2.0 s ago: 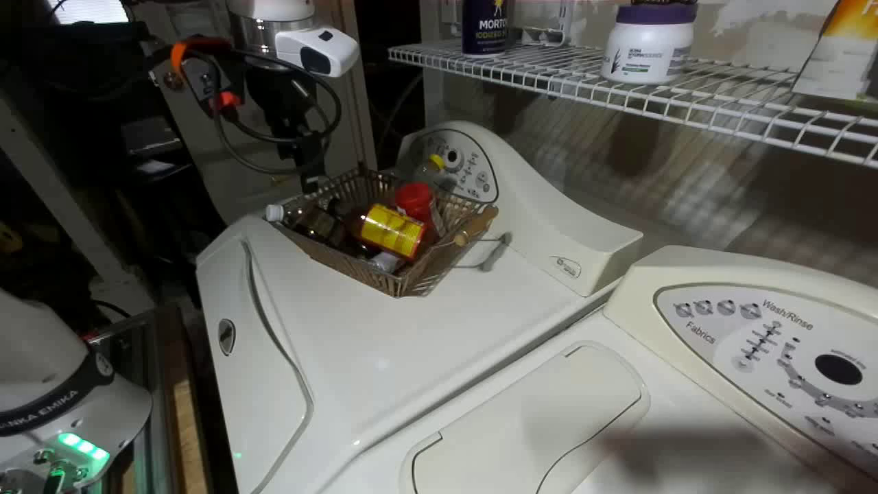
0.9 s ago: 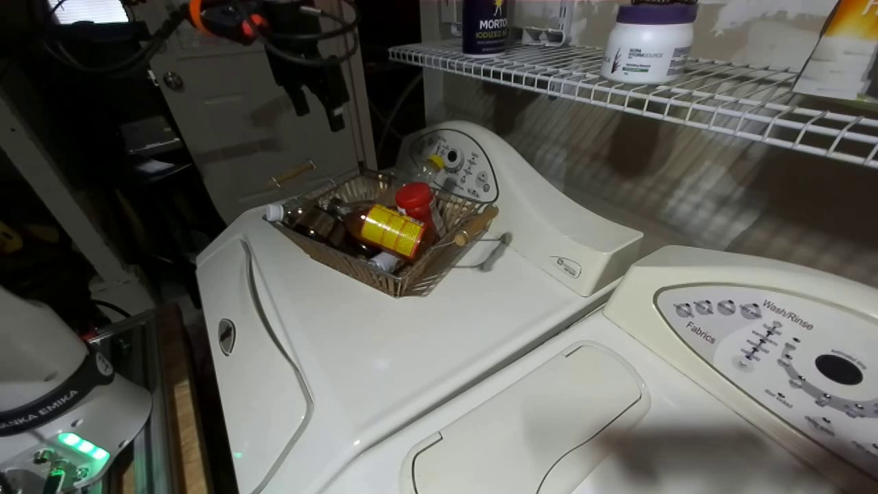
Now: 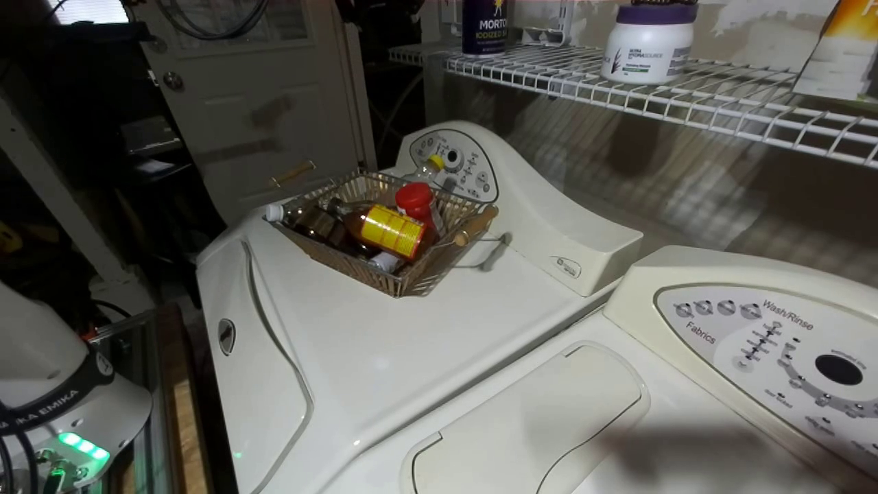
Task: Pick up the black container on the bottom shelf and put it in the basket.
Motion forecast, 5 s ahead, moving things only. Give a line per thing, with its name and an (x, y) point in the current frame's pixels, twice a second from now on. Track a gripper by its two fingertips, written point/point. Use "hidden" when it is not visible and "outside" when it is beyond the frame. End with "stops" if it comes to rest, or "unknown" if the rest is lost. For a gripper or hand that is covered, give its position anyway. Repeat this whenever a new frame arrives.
dark Morton salt container: (484, 19) (484, 19) (484, 19) (484, 19) (486, 19) (492, 20) (496, 21) (498, 21) (500, 19) (487, 19) (456, 22)
gripper: (417, 35)/(376, 42) (422, 32)/(381, 39) (443, 8)/(404, 16) outside/(424, 4) outside outside outside outside outside outside outside

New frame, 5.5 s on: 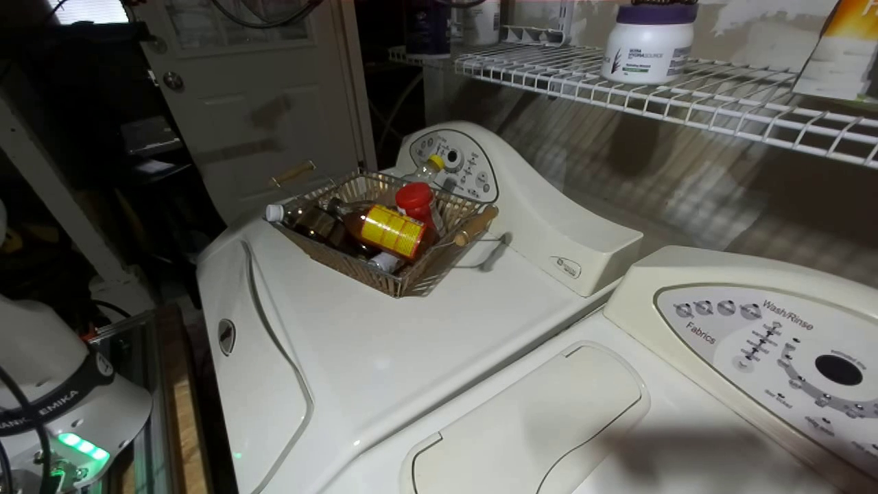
dark Morton salt container: (428, 25) (399, 68) (373, 107) (372, 119) (369, 145) (368, 167) stops
gripper: (444, 1)/outside (414, 48)/(372, 44) (389, 94)/(348, 90) (387, 100)/(347, 96) (382, 131)/(342, 128) (386, 156)/(347, 152) (391, 161)/(349, 156) (393, 157)/(350, 154) (389, 137)/(345, 135) (374, 112)/(329, 103) (351, 108)/(306, 92)

